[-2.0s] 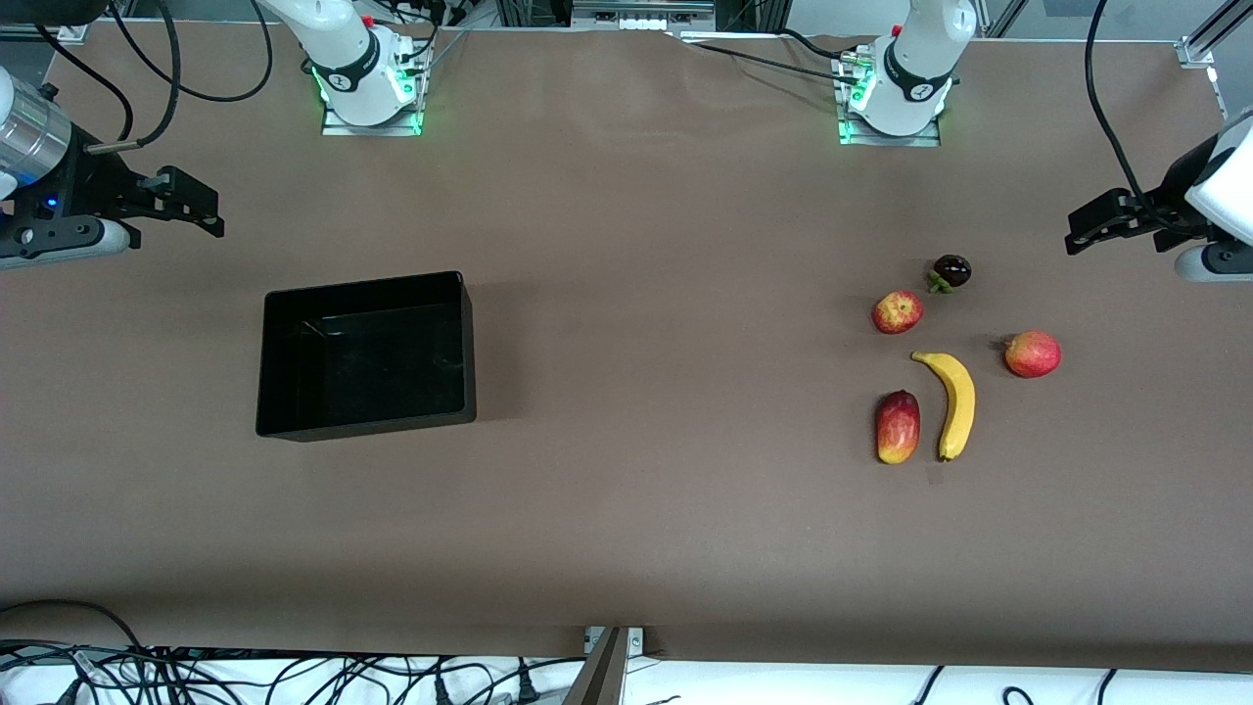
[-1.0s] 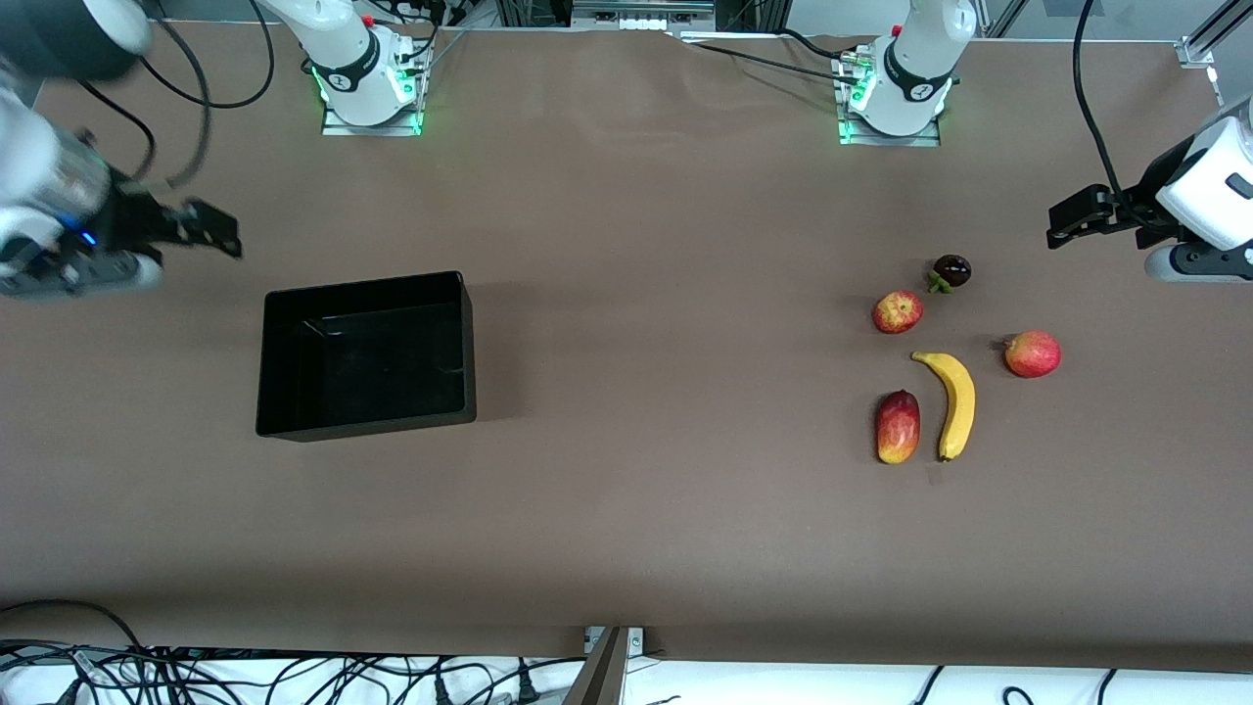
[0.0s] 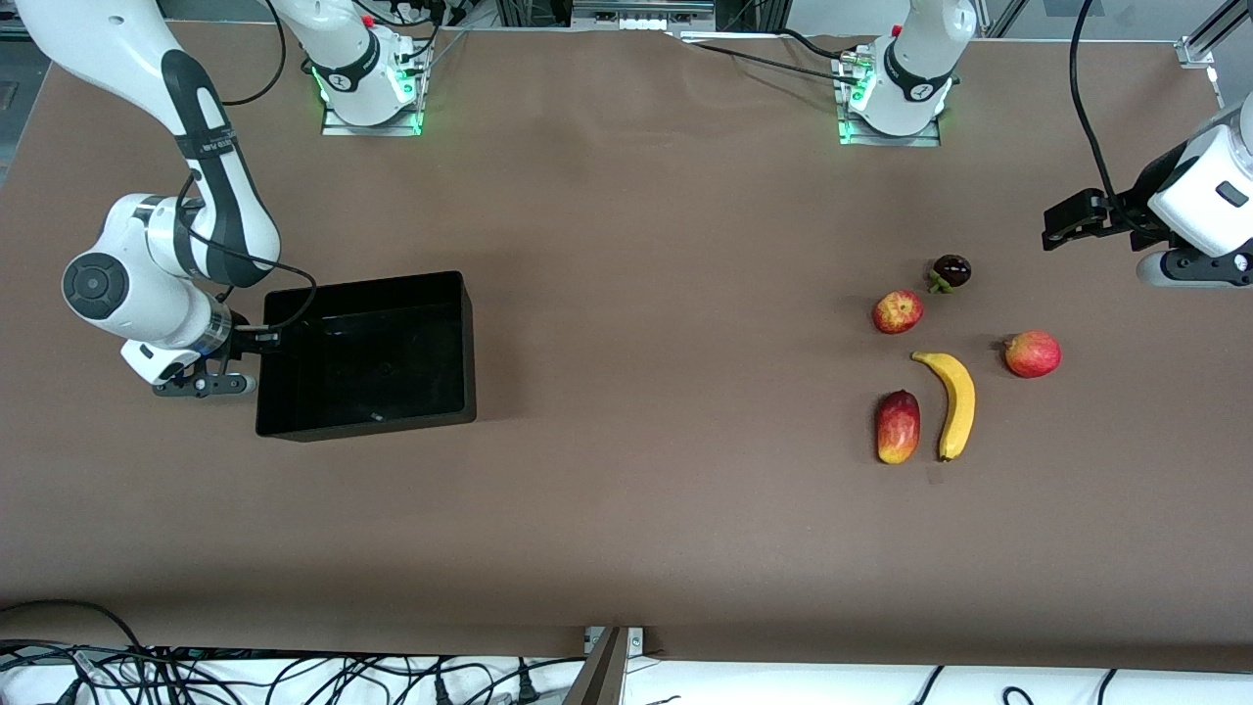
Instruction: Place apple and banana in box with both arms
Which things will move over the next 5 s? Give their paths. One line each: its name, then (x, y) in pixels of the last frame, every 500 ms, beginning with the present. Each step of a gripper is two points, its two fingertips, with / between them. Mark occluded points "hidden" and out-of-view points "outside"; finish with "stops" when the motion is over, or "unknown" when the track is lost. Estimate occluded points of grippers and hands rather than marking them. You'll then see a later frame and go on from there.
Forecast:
black box: (366, 356) (365, 364) (412, 370) (568, 359) (716, 350) (759, 339) stops
robot's left gripper: (1047, 243)/(1128, 244) (1047, 243)/(1127, 244) (1045, 244)/(1125, 244) (1044, 243)/(1124, 244) (1045, 243)/(1125, 244) (1034, 237)/(1112, 238) (972, 281)/(1039, 283) (894, 315)/(950, 312) (872, 316)/(922, 313) (875, 309)/(914, 308) (899, 306)/(945, 305)
robot's right gripper: (238, 354)/(290, 352) (265, 352)/(279, 352) (299, 365)/(302, 365) (460, 345)/(463, 345) (615, 337)/(618, 337) (653, 325)/(656, 325) (646, 335)/(668, 333) (533, 348)/(595, 351) (309, 293)/(380, 298) (163, 229)/(234, 232) (153, 232)/(227, 234)

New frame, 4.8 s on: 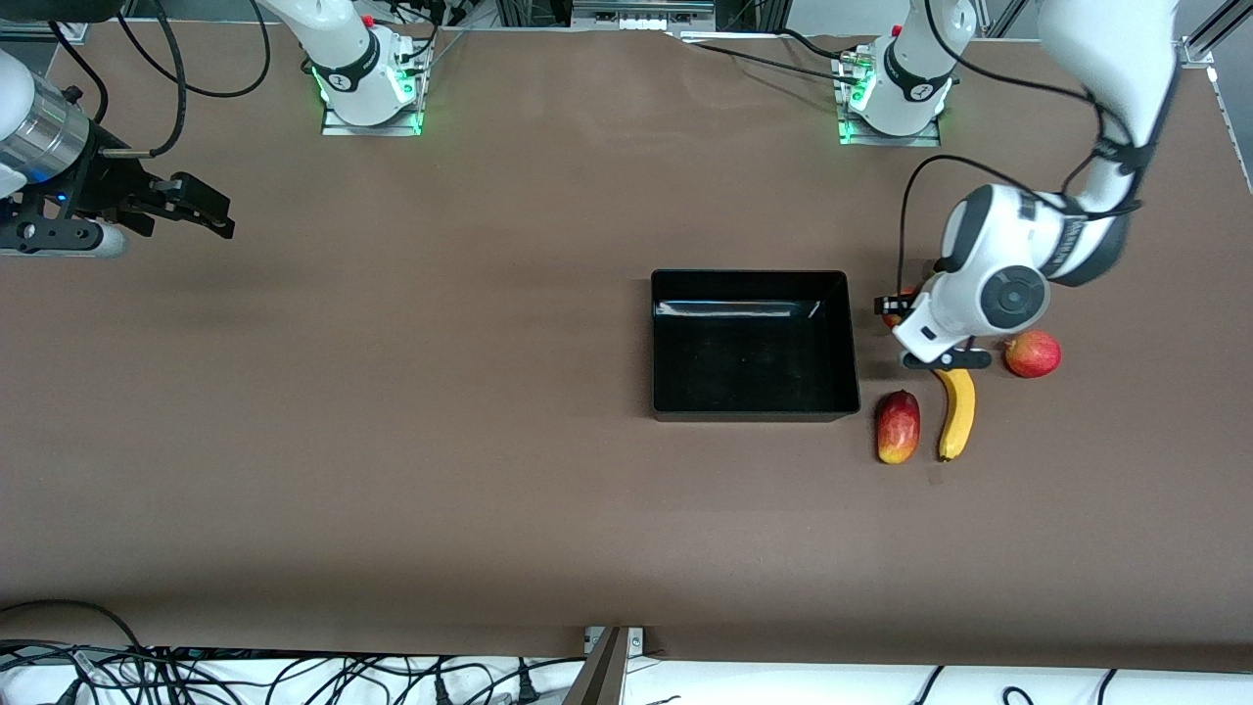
red-yellow apple: (906, 307) (847, 310) (802, 312) (792, 314) (791, 315) (791, 315) (791, 315) (791, 315) (791, 315) hidden hidden
yellow banana: (952, 401) (952, 401) (952, 401) (952, 401) (952, 401) (952, 401) (967, 390) (879, 356) (751, 332) stops
robot's left gripper: (886, 307)/(928, 306) (837, 307)/(883, 303) (773, 318)/(813, 313) (798, 329)/(853, 317) (954, 380)/(1015, 378) (937, 406)/(983, 420) (955, 403)/(974, 409) (892, 361)/(913, 368) (724, 345)/(743, 348) (727, 351)/(772, 355) (885, 328)/(958, 330)
robot's right gripper: (154, 229)/(227, 232) (143, 229)/(219, 231) (131, 232)/(209, 235) (127, 237)/(206, 241) (130, 245)/(208, 249) stops

